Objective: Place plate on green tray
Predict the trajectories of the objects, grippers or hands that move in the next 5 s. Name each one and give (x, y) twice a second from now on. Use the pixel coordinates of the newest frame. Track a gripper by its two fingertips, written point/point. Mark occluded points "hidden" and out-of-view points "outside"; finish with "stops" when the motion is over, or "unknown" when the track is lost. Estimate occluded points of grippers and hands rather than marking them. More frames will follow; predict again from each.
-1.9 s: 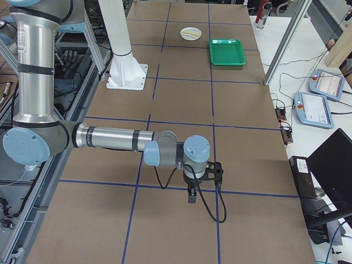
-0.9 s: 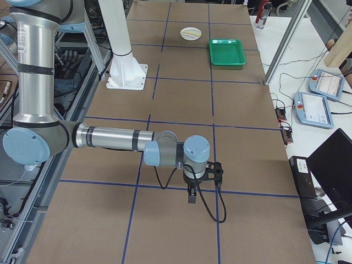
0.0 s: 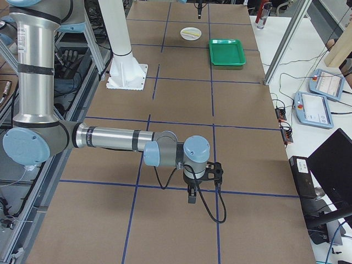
white plate with yellow utensils: (191, 34) (191, 34) (191, 34) (191, 34) (191, 34) (191, 34) (191, 34) (191, 33) (191, 30) (190, 27) (201, 25)
robot's left gripper: (198, 19)/(197, 23) (196, 25)/(196, 29) (195, 28)/(194, 33) (195, 29)/(194, 33) (194, 30)/(194, 33) (194, 31)/(193, 34) (193, 33)/(192, 34) (190, 32)/(190, 33) (191, 29)/(191, 29) (190, 26)/(190, 26) (198, 21)/(198, 21)

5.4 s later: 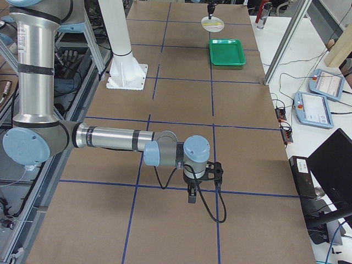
white plate with yellow utensils: (212, 24) (220, 33) (227, 42) (228, 50) (227, 52) stops
robot's left gripper: (211, 24)/(211, 24) (217, 34)/(217, 34) (219, 44)/(220, 44) (218, 48)/(218, 48) (215, 47)/(220, 47) (218, 36)/(224, 37) (219, 17)/(220, 20) (220, 6)/(217, 11) outside/(207, 2) outside outside

